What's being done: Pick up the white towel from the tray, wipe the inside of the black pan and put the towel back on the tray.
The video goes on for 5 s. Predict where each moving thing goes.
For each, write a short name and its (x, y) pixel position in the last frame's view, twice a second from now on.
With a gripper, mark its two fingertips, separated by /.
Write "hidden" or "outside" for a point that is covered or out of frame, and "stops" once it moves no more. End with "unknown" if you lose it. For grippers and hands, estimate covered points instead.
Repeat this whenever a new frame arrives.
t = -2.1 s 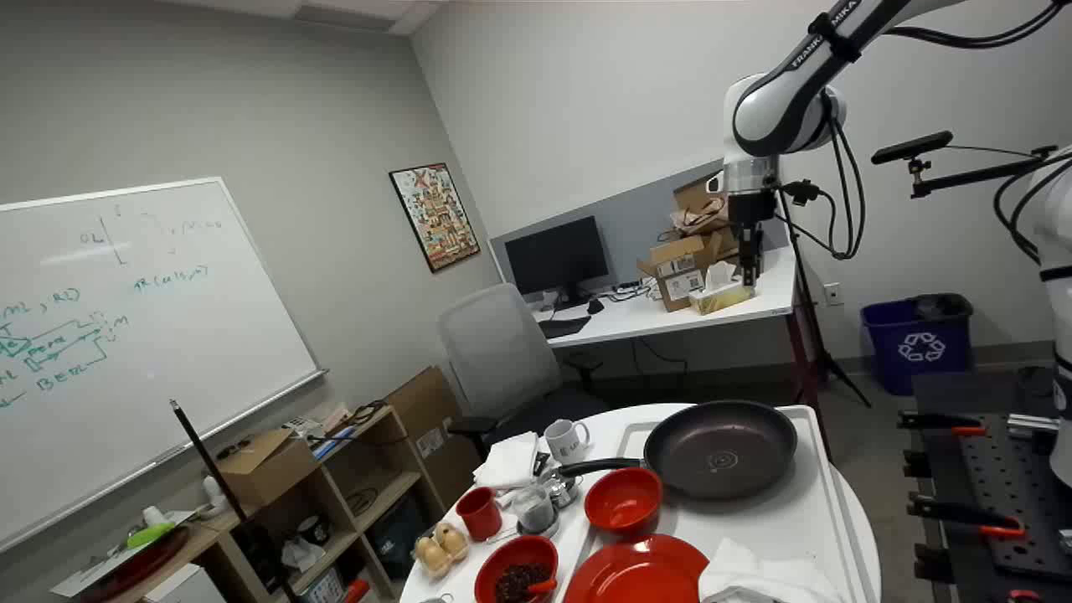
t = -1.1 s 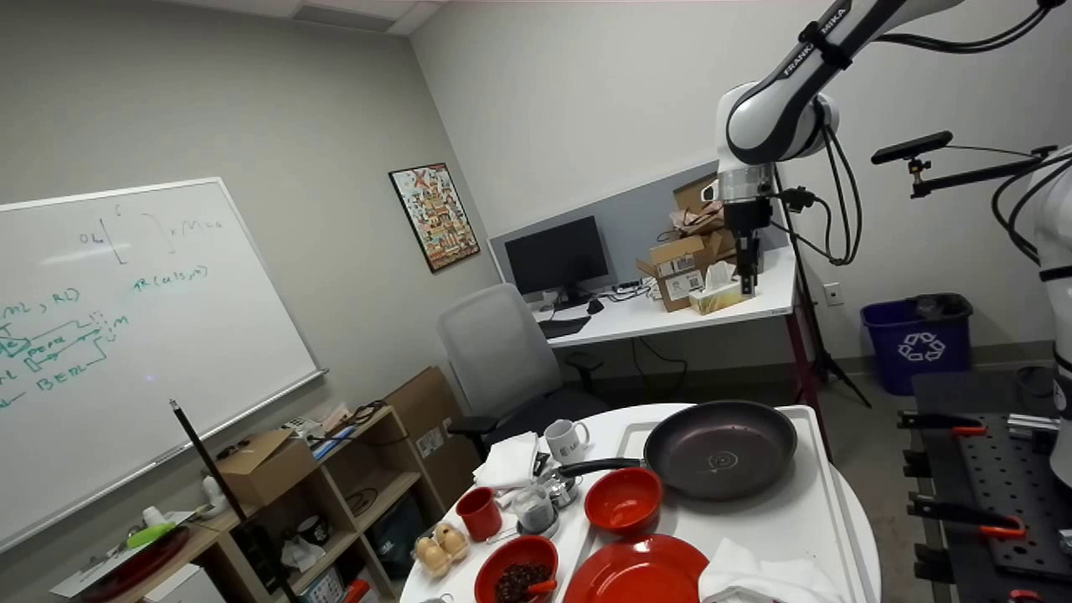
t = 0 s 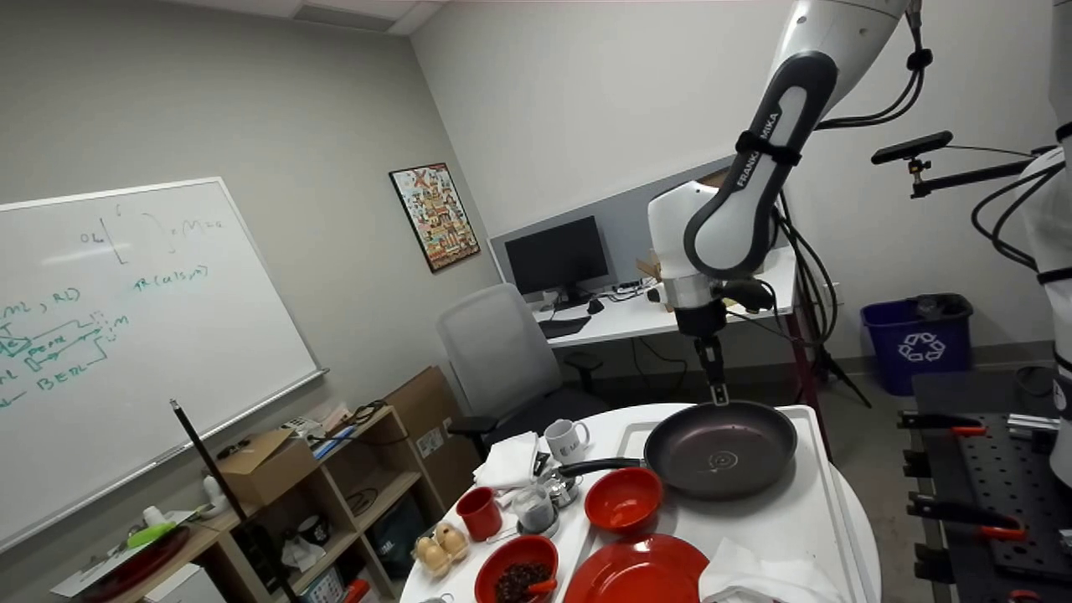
gripper: (713, 380)/(720, 404) (705, 426)/(719, 457) (699, 479)/(717, 514) (692, 515)/(714, 549) (692, 516)/(715, 550) (692, 516)/(715, 550) (700, 525)/(723, 560) (721, 550)/(744, 593) (748, 573)/outside (755, 563)/outside (775, 581)/outside

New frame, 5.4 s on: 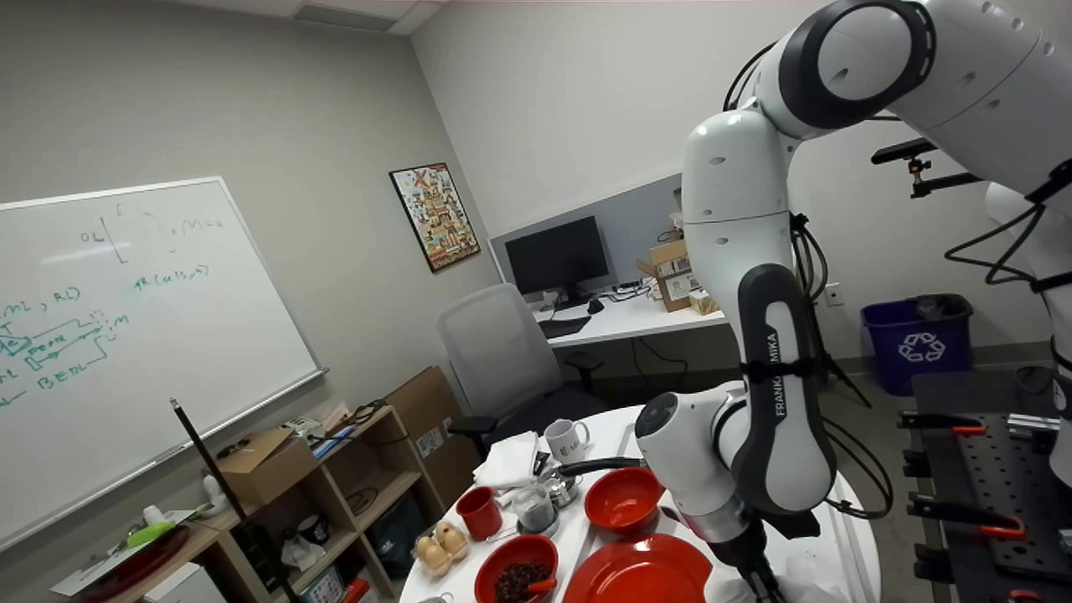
white towel with red stripes: (772, 596) (738, 565) (703, 533) (667, 456) (661, 404) (680, 396) (698, 405) (707, 410) (708, 413) (730, 425) (747, 433)
gripper: (776, 598)/outside outside (704, 541)/(707, 551) (654, 450)/(652, 455) (656, 397)/(651, 400) (684, 396)/(678, 398) (704, 405)/(698, 408) (705, 406)/(698, 409) (707, 409)/(700, 412) (723, 417)/(717, 420) (748, 430)/(742, 433)

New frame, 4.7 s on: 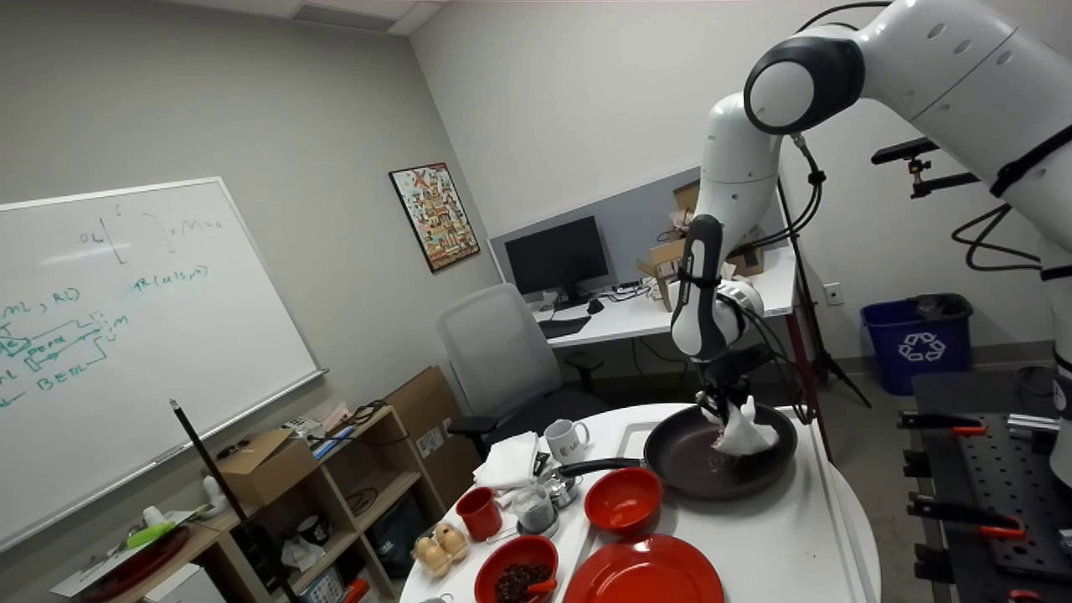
white towel with red stripes: (742, 430) (751, 435) (741, 424) (724, 424) (705, 433) (682, 440) (695, 441) (719, 451) (725, 457) (713, 460) (700, 458)
gripper: (737, 424)/(731, 427) (750, 431)/(745, 435) (740, 417)/(734, 421) (724, 417)/(719, 420) (699, 431)/(694, 434) (678, 438)/(674, 439) (694, 444)/(691, 444) (720, 455)/(717, 456) (727, 458)/(723, 461) (717, 458)/(713, 462) (698, 456)/(694, 459)

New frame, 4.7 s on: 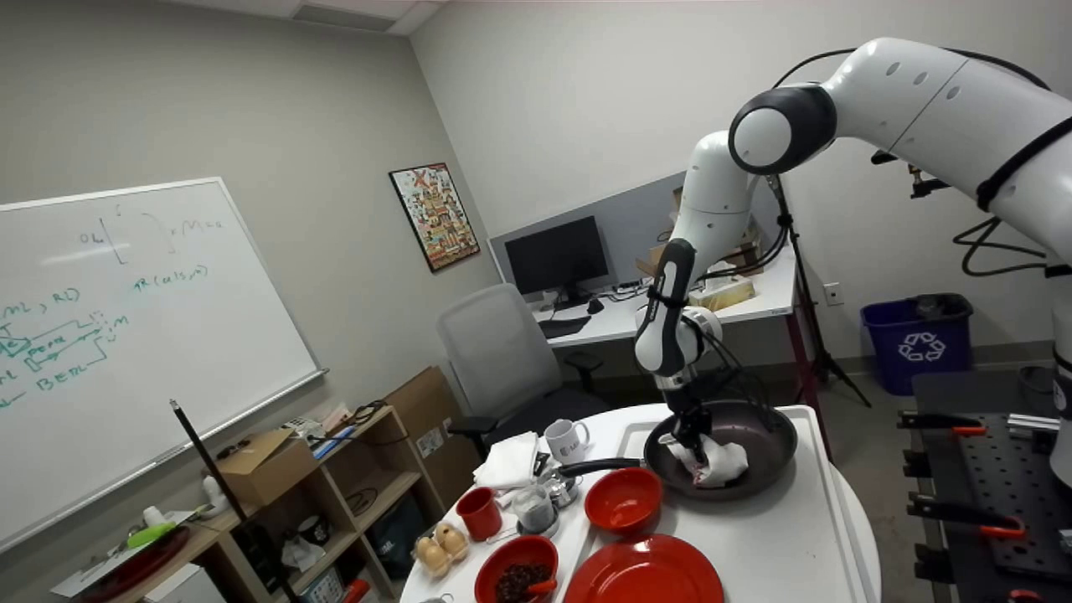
white towel with red stripes: (707, 461) (695, 455) (690, 442) (689, 448) (688, 454) (705, 463) (722, 472) (756, 455) (759, 429) (745, 424) (718, 420)
gripper: (708, 458)/(704, 462) (693, 453)/(689, 456) (692, 439)/(687, 443) (692, 440)/(687, 443) (687, 454)/(683, 458) (693, 472)/(690, 477) (730, 485)/(730, 490) (768, 467)/(768, 472) (761, 432)/(760, 437) (743, 424)/(741, 428) (716, 424)/(715, 430)

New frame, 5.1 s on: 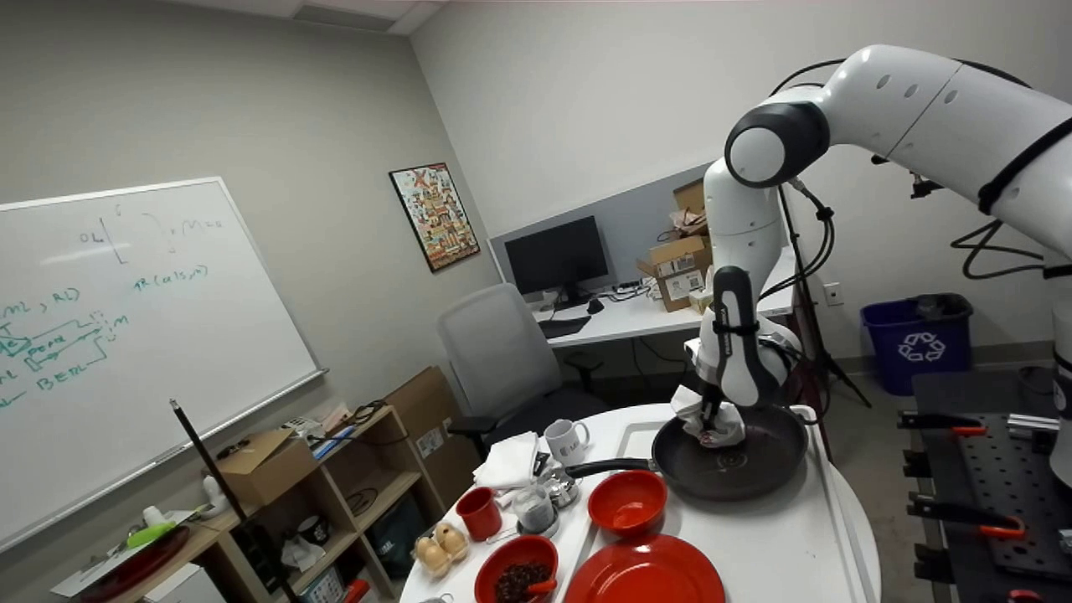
white towel with red stripes: (710, 419) (663, 403) (628, 394) (649, 397) (715, 404) (757, 423) (758, 440) (755, 449) (749, 445) (730, 439) (724, 440)
gripper: (707, 422)/(705, 428) (660, 406)/(658, 411) (628, 396)/(626, 400) (624, 388)/(622, 392) (715, 409)/(714, 414) (755, 422)/(754, 427) (763, 440)/(762, 446) (765, 453)/(765, 457) (760, 448)/(759, 453) (737, 440)/(736, 444) (733, 441)/(732, 445)

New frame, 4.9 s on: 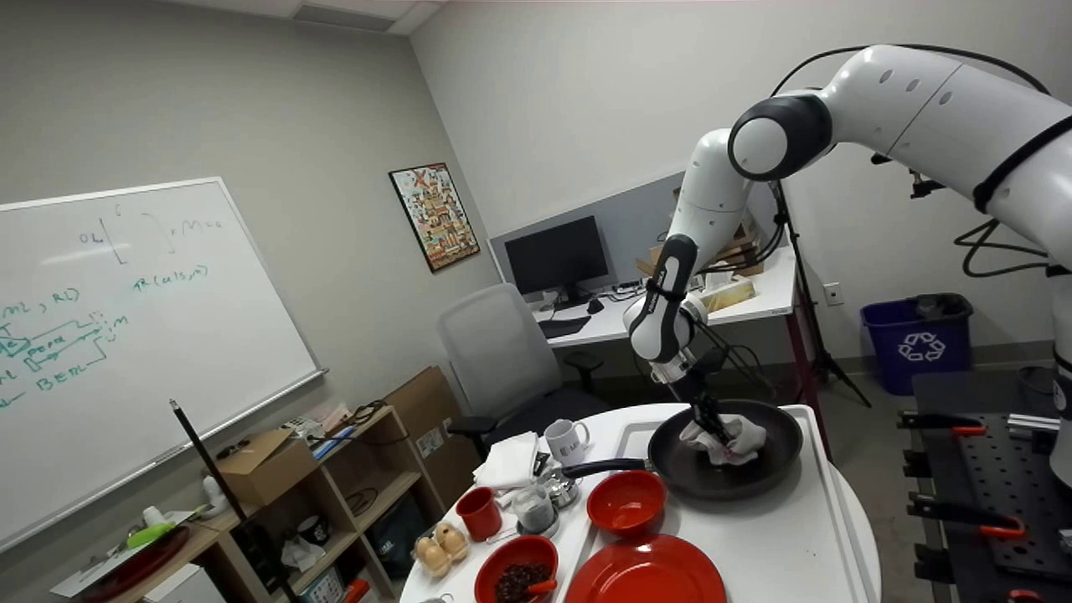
white towel with red stripes: (724, 439) (725, 446) (715, 446) (703, 442) (692, 439) (680, 437) (672, 433) (663, 423) (651, 401) (662, 404) (699, 438)
gripper: (732, 440)/(731, 444) (733, 449)/(731, 452) (724, 447)/(723, 451) (711, 444)/(710, 447) (693, 439)/(691, 443) (679, 437)/(677, 441) (671, 434)/(669, 438) (664, 427)/(662, 431) (646, 396)/(643, 400) (657, 406)/(656, 410) (691, 441)/(692, 445)

